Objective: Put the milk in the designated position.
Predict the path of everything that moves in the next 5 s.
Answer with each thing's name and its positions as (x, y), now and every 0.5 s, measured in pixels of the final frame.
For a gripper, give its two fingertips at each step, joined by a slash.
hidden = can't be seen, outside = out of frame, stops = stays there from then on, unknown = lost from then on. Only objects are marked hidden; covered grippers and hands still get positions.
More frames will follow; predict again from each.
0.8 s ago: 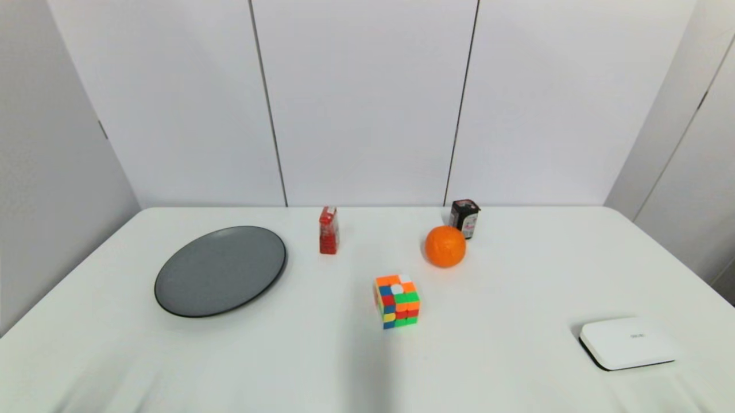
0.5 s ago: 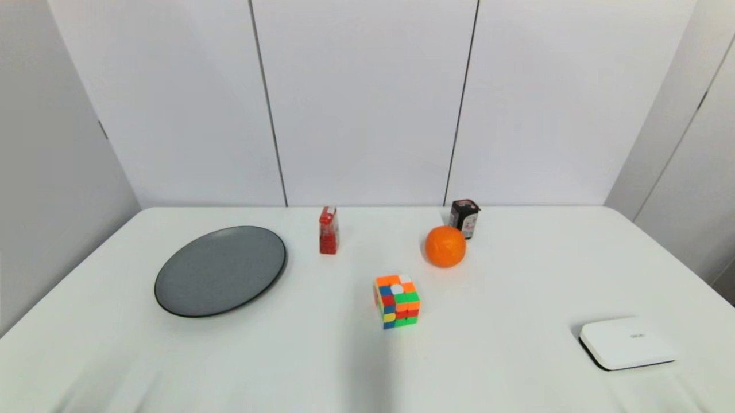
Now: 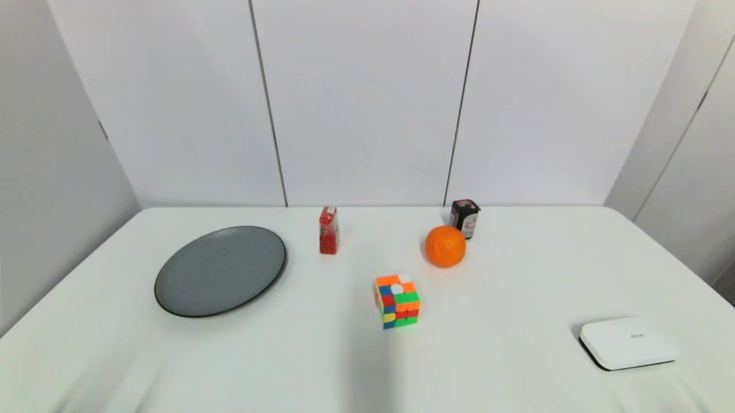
red milk carton: (328, 231) (328, 231) (328, 231) (328, 231) (328, 231) (328, 231) (327, 229) (321, 231) (304, 187) (205, 204) (115, 329)
black robot gripper: outside outside (99, 184)/(168, 221) (240, 175)/(283, 213) (305, 196)/(338, 227) (321, 206)/(349, 227) (326, 209)/(348, 223) (324, 215)/(342, 226) (309, 174)/(327, 182) (218, 185)/(242, 196) (168, 299)/(167, 327)

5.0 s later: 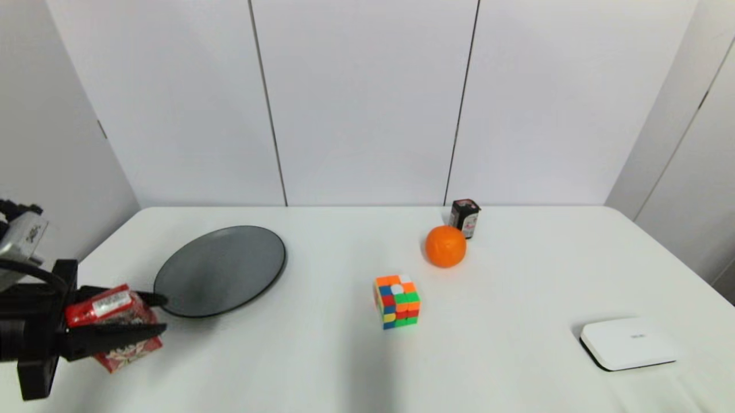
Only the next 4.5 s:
red milk carton: (115, 329) (144, 357) (164, 344) stops
black robot gripper: (168, 299)/(167, 327) (189, 333)/(184, 360) (193, 321)/(199, 345) (204, 311)/(195, 357) (173, 272)/(174, 322) (137, 237)/(151, 292) (40, 265)/(100, 323) outside outside outside

